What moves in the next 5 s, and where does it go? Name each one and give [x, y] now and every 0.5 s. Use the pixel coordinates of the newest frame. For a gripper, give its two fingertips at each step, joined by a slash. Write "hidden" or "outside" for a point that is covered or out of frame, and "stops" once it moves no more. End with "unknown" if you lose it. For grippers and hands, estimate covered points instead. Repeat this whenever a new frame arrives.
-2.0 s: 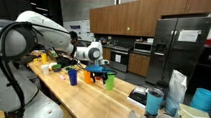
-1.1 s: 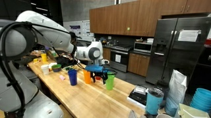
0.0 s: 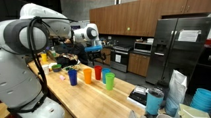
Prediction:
gripper: [103, 65]/[94, 66] [111, 57]/[101, 58] [113, 56]/[103, 57] [113, 56]/[103, 57] [113, 57]/[103, 58] [106, 61]/[97, 61] [103, 63]/[95, 62] [102, 64]/[93, 63] [100, 67]/[92, 66] [100, 67]/[92, 66] [97, 68]/[89, 67]

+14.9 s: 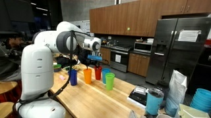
gripper: [95, 71]/[87, 70] [95, 72]/[87, 70] [95, 72]/[87, 70] [94, 71]/[86, 70] [92, 71]/[84, 69] [92, 71]/[84, 70] [93, 74]/[85, 72] stops

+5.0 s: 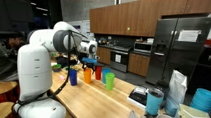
gripper: [92, 74]/[85, 73] [91, 73]/[84, 72] [91, 73]/[83, 72] [91, 73]/[84, 71] [90, 74]/[83, 71] [89, 74]/[83, 71] [89, 74]/[83, 71] [90, 74]/[84, 72] [86, 74]/[81, 73] stops

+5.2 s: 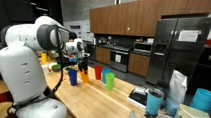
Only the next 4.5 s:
gripper: [86, 74]/[82, 73] [90, 72]/[86, 72] [91, 72]/[86, 72] [90, 73]/[85, 72] [91, 74]/[86, 73] [91, 74]/[86, 73] [92, 70]/[86, 70] [94, 68]/[88, 68] stops

